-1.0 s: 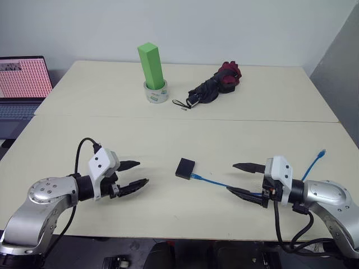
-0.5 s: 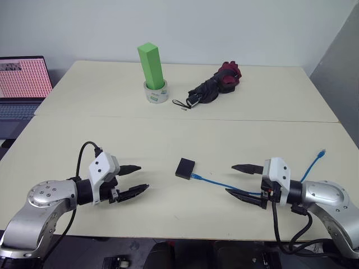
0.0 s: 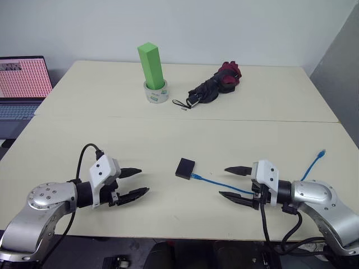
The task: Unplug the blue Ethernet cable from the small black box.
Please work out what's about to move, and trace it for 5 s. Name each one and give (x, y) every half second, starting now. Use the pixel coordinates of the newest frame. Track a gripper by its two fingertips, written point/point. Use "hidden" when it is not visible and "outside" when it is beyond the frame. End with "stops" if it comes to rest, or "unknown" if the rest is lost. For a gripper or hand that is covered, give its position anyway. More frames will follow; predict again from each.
small black box: (185, 169) (185, 169) (185, 169) (188, 161) (176, 166) (174, 165) (173, 169) (177, 169) (178, 169) stops
blue Ethernet cable: (261, 180) (261, 180) (261, 180) (264, 176) (258, 169) (257, 168) (256, 169) (258, 170) (259, 170) (259, 173) (259, 174)
left gripper: (142, 171)/(150, 189) (147, 179)/(152, 199) (150, 178)/(156, 197) (159, 173)/(165, 188) (176, 157)/(179, 167) (178, 160)/(179, 165) (177, 165)/(177, 169) (181, 165)/(181, 169) stops
right gripper: (224, 170)/(219, 192) (205, 169)/(199, 189) (197, 173)/(195, 182) (199, 166)/(198, 170) (188, 165)/(190, 171) (187, 163)/(188, 169) (201, 162)/(203, 177) (191, 164)/(189, 178) (189, 165)/(188, 178) (190, 170)/(190, 175) (191, 169)/(191, 179)

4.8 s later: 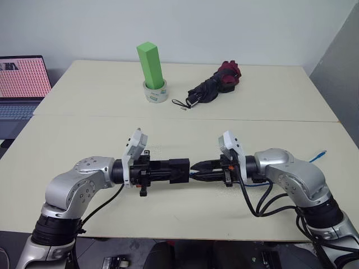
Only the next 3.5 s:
small black box: (179, 171) (180, 172) (180, 172) (178, 174) (175, 176) (171, 171) (153, 136) (148, 137)
blue Ethernet cable: (259, 174) (260, 174) (260, 174) (263, 173) (266, 171) (274, 157) stops
left gripper: (183, 166)/(183, 171) (183, 168)/(183, 172) (183, 168)/(183, 172) (182, 170)/(182, 175) (181, 172)/(180, 177) (178, 166)/(177, 171) (156, 131)/(159, 136) (148, 131)/(154, 137)
right gripper: (190, 168)/(189, 177) (194, 171)/(193, 182) (191, 173)/(191, 182) (196, 167)/(196, 173) (202, 161)/(201, 165) (219, 125)/(216, 127) (206, 131)/(197, 154) (203, 134)/(194, 158)

